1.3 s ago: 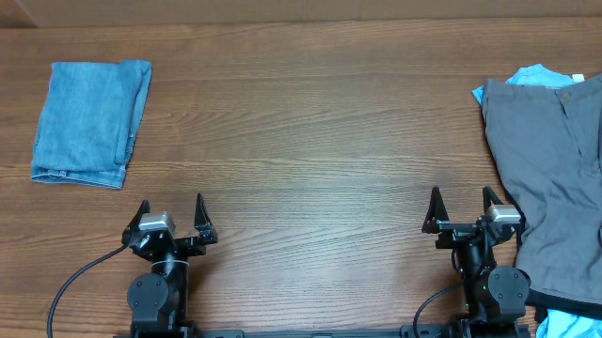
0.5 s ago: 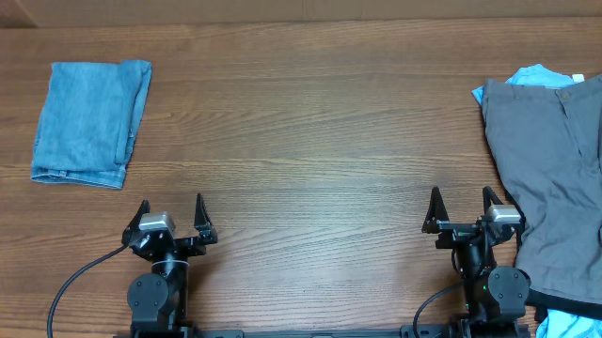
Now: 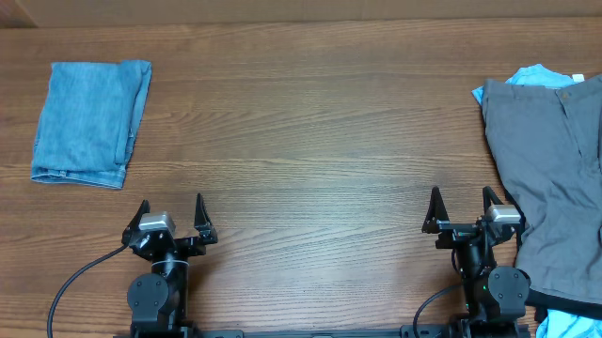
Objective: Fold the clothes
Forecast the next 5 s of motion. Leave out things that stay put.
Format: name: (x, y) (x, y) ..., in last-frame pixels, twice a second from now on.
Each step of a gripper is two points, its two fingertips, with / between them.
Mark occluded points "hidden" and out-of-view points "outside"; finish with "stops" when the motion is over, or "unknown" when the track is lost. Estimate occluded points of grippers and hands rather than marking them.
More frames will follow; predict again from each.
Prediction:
robot's right gripper: (435, 189)/(484, 189) (435, 189)/(484, 189) (435, 189)/(484, 189) (435, 189)/(484, 189) (441, 186)/(483, 188) (484, 163)/(536, 172) (456, 98)/(511, 115) (473, 85)/(523, 98) (490, 63)/(531, 76) (475, 82)/(511, 89) (481, 89)/(501, 93)

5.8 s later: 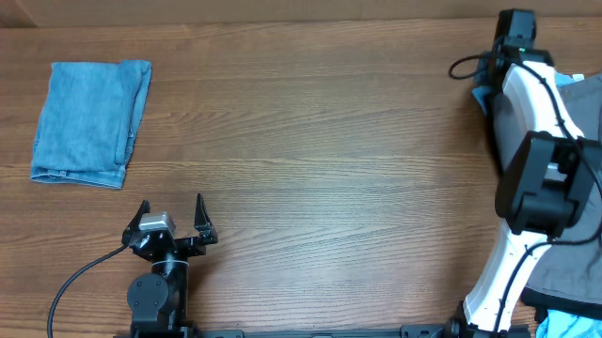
gray shorts: (561, 182) (544, 160) (443, 161) (388, 164) (350, 168) (341, 170) (335, 172) (335, 172) (335, 172) (338, 171) (345, 170)
robot's right gripper: (504, 73)/(504, 73) (568, 18)/(569, 18) (384, 13)/(384, 13) (280, 73)/(280, 73) (247, 131)/(285, 117) (344, 107)/(399, 97) (447, 119)/(500, 136) (443, 103)/(469, 110) (421, 118)/(439, 122) (432, 117)/(432, 117) (480, 106)/(481, 106)

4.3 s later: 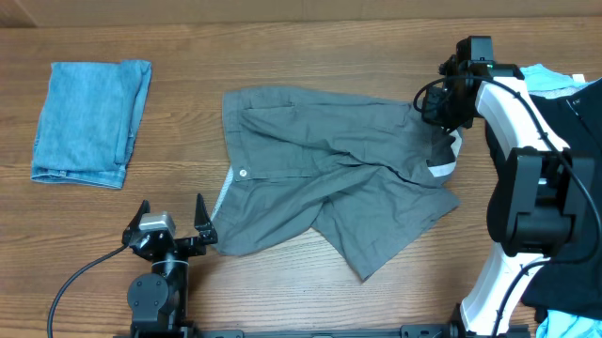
gray shorts: (335, 172) (342, 170) (350, 169) (356, 168) (356, 168) (356, 168) (356, 170) stops
robot's left gripper: (148, 203)/(198, 196) (148, 203)/(198, 196) (148, 203)/(198, 196) (148, 203)/(198, 196) (173, 201)/(220, 202) (184, 177)/(231, 180) (218, 175)/(254, 169) (217, 162)/(253, 160) (210, 167)/(249, 167) (221, 175)/(252, 178) (233, 178)/(254, 180)
robot's right gripper: (426, 118)/(430, 119) (460, 110)/(460, 110) (474, 102)/(515, 114) (466, 86)/(510, 106) (462, 142)/(462, 142) (411, 170)/(411, 170) (396, 209)/(396, 209) (415, 237)/(415, 237) (468, 246)/(468, 246) (465, 241)/(466, 242) (464, 240)/(466, 241)

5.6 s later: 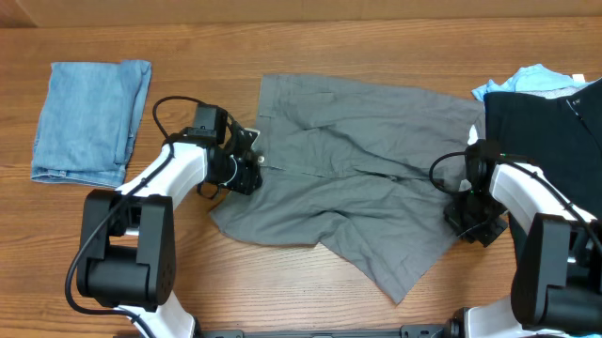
gray shorts: (357, 174) (344, 175) (309, 174) (309, 174) (309, 174) (309, 174) (309, 174) (309, 173) (316, 170) stops
robot's left gripper: (248, 181)/(259, 184) (230, 173)/(233, 174) (183, 180)/(212, 173) (161, 123)/(207, 110) stops
robot's right gripper: (464, 240)/(466, 241) (462, 237)/(462, 238) (447, 204)/(450, 206) (420, 137)/(441, 146) (410, 136)/(428, 147) (413, 121)/(431, 128) (407, 124)/(416, 128) (416, 106)/(416, 106) (433, 81)/(433, 81) (428, 88)/(454, 94) (450, 87)/(456, 90)

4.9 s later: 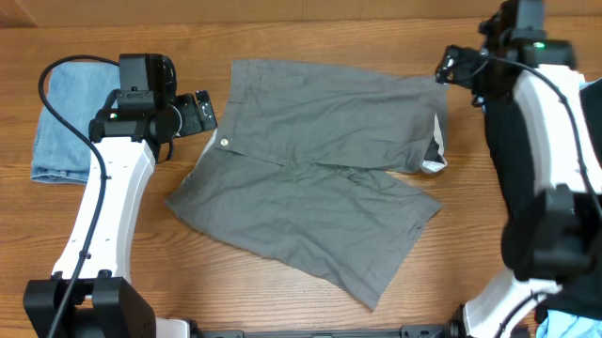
gray shorts: (319, 169) (319, 169) (319, 169) (330, 168) (330, 168) (330, 168) (330, 168) (336, 161) (338, 161) (343, 163) (348, 165)
robot's right gripper: (441, 75)/(475, 87) (416, 142)/(416, 142) (418, 173)/(418, 173) (434, 159)/(436, 160) (428, 165)/(447, 175) (425, 197)/(450, 211) (432, 210)/(432, 210) (443, 168)/(444, 168) (436, 166)/(472, 183) (409, 227)/(410, 227) (430, 244)/(430, 244)

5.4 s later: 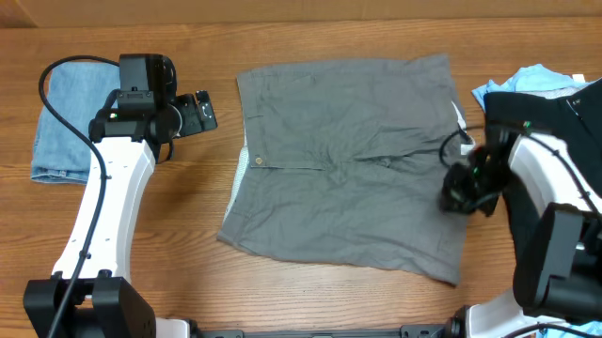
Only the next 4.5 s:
robot's left gripper: (162, 123)/(208, 111) (162, 123)/(208, 111) (207, 146)/(221, 143) (247, 165)/(263, 163) (246, 159)/(265, 158) (247, 159)/(268, 158) (256, 163)/(270, 163) (257, 159)/(269, 159) (261, 161)/(274, 160) (267, 161)/(267, 161)
robot's right gripper: (440, 209)/(443, 211) (449, 147)/(488, 170) (451, 138)/(490, 160) stops

